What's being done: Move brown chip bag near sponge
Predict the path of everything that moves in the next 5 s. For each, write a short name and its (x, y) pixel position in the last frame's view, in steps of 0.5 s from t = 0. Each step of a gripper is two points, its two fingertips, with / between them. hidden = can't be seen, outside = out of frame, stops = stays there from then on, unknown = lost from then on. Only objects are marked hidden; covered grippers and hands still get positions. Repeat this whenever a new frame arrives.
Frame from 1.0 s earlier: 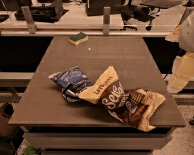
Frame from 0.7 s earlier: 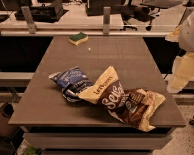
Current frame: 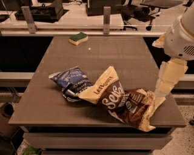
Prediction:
brown chip bag: (123, 101) (123, 102) (123, 102) (122, 102) (123, 102) (123, 101) (123, 101) (130, 92) (136, 75) (138, 55) (134, 34)
robot gripper: (159, 95)/(153, 45) (144, 105)/(140, 59) (129, 116)/(126, 72) (119, 121)/(117, 83) (117, 115)/(117, 87) (115, 109)/(116, 92) (114, 106)/(116, 94) (122, 94)/(124, 84) (127, 77)/(130, 67) (128, 57)/(131, 47) (126, 37)/(128, 28)

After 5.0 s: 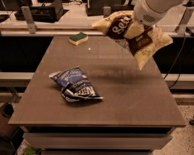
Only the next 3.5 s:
brown chip bag: (134, 34) (120, 24) (109, 22) (102, 24) (102, 26) (101, 27) (101, 29) (101, 30)
robot gripper: (126, 37)/(128, 28) (113, 27)/(115, 19) (103, 24)/(105, 17) (97, 26)/(99, 19) (97, 27)/(99, 20) (96, 28)/(98, 20) (96, 30)/(98, 18) (96, 31)/(98, 17)

